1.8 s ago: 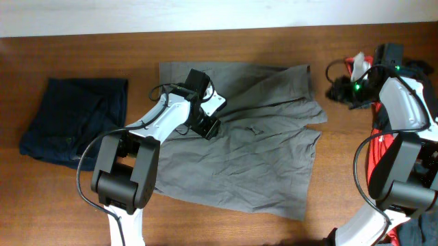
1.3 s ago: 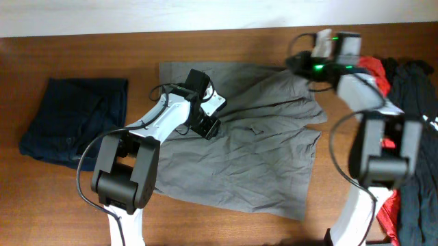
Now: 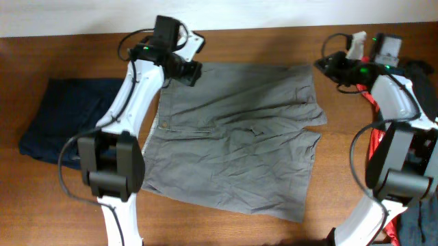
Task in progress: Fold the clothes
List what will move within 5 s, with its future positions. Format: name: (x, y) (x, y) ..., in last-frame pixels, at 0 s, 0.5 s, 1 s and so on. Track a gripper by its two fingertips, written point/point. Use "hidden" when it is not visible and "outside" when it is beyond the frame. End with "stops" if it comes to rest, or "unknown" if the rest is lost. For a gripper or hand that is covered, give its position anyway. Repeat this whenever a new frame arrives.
grey shorts: (237, 137) (237, 137) (236, 138) (238, 138) (235, 137) (222, 131) (216, 129) stops
robot's left gripper: (186, 68)/(200, 75) (191, 82)/(196, 84) (154, 77)/(159, 77) (218, 61)/(223, 64) (243, 86)/(243, 86) (205, 79)/(205, 79) (194, 78)/(194, 78) (207, 61)/(209, 62) (227, 72)/(227, 72) (213, 70)/(213, 70) (200, 58)/(205, 60)
robot's right gripper: (312, 64)/(314, 66) (285, 100)/(289, 102) (300, 117)/(304, 118) (295, 106)/(301, 107) (297, 105)/(302, 107) (290, 112)/(295, 113) (284, 90)/(287, 91) (262, 91)/(263, 91) (265, 95)/(267, 96) (288, 107)/(289, 108) (295, 100)/(297, 101)

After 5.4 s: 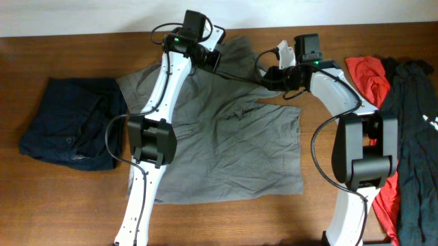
grey shorts: (214, 129) (217, 126) (226, 125) (239, 125) (251, 124) stops
robot's left gripper: (215, 60)/(220, 62) (189, 27)/(203, 33) (162, 34)/(182, 41) (113, 42)/(151, 50) (85, 117)/(124, 115) (140, 171)/(166, 165) (158, 171)/(166, 167) (162, 171)/(163, 171) (162, 171)/(163, 170) (162, 172)/(162, 172) (159, 173)/(160, 173)
robot's right gripper: (262, 81)/(266, 81) (267, 84)/(272, 85) (318, 98)/(323, 100) (344, 72)/(362, 78) (346, 127)/(371, 136) (317, 163)/(339, 174) (309, 179)/(329, 190) (305, 192)/(322, 207) (303, 202)/(309, 210) (307, 204)/(321, 222) (316, 200)/(317, 201)

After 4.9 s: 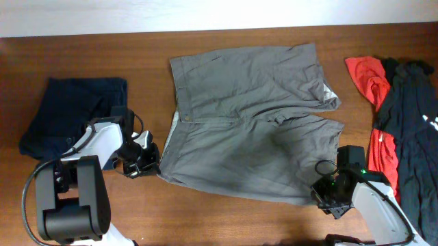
grey shorts: (252, 125) (251, 130) (250, 135) (251, 128) (254, 115) (254, 111) (249, 108) (248, 107) (248, 109) (261, 115) (263, 115)
robot's left gripper: (159, 173)/(160, 173) (154, 168)/(154, 168) (145, 181)/(145, 181) (145, 148)/(145, 148) (147, 104)/(147, 104) (155, 102)/(155, 102) (129, 105)/(149, 99) (179, 137)/(183, 137) (177, 150)/(177, 150) (152, 152)/(160, 151) (174, 134)/(190, 128)
robot's right gripper: (314, 199)/(318, 204) (324, 195)/(324, 195) (350, 190)/(351, 191) (330, 102)/(330, 102) (316, 63)/(316, 63) (313, 66)/(314, 66) (323, 84)/(339, 93) (286, 112)/(288, 113) (317, 141)/(317, 141) (345, 151)/(345, 151) (327, 121)/(331, 123)

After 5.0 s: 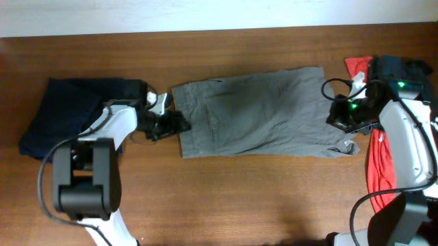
grey shorts: (263, 115) (272, 115) (229, 117) (201, 101) (215, 107) (219, 107) (218, 105) (223, 109) (229, 114) (234, 118) (235, 119)
robot's left gripper: (174, 134)/(190, 128) (202, 126)/(203, 125) (156, 120)/(156, 120) (158, 76)/(158, 76) (210, 92)/(210, 92) (223, 105)/(251, 111) (175, 73)/(192, 74) (193, 119)/(193, 119) (185, 116)/(189, 115) (188, 107)/(206, 100) (197, 115)/(213, 106)
robot's right gripper: (327, 121)/(331, 123) (321, 124)/(325, 125) (321, 124)/(325, 126) (320, 124)/(325, 125) (320, 124)/(325, 125) (320, 124)/(325, 126) (284, 106)/(285, 106) (219, 135)/(219, 135) (255, 151)/(256, 151) (257, 124)/(258, 124) (254, 131)/(255, 131)

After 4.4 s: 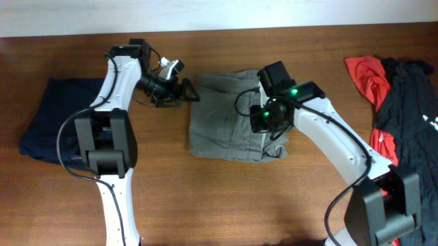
grey shorts: (234, 118) (235, 119) (236, 120) (211, 111) (134, 92) (79, 109) (77, 115) (76, 119) stops
robot's left gripper: (184, 104)/(201, 98) (195, 115)/(213, 106) (213, 114)/(225, 109) (215, 120)/(215, 120) (120, 81)/(121, 81) (53, 109)/(62, 103) outside/(0, 111) (45, 104)/(45, 104) (61, 129)/(61, 129) (87, 101)/(95, 98) (84, 82)/(136, 98)
robot's right gripper: (257, 125)/(259, 125) (255, 130)/(256, 130) (252, 135)/(253, 135) (258, 144)/(259, 144) (267, 114)/(267, 114) (268, 117)/(269, 117) (270, 122)/(270, 122) (270, 123)/(271, 123) (271, 123)/(271, 123) (280, 106)/(283, 106) (301, 120)/(344, 108)

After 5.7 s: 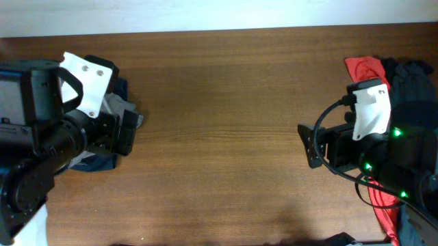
robot's left gripper: (87, 101)/(138, 117) (87, 101)/(138, 117) (87, 102)/(138, 117) (87, 102)/(138, 117) (87, 102)/(138, 117) (87, 102)/(138, 117) (64, 72)/(121, 84) (82, 126)/(131, 132) (112, 147)/(153, 155) (122, 153)/(159, 159) (122, 154)/(159, 160)
robot's right gripper: (300, 128)/(343, 116) (336, 111)/(388, 104) (316, 163)/(355, 162) (307, 169)/(342, 170) (307, 171)/(341, 173) stops

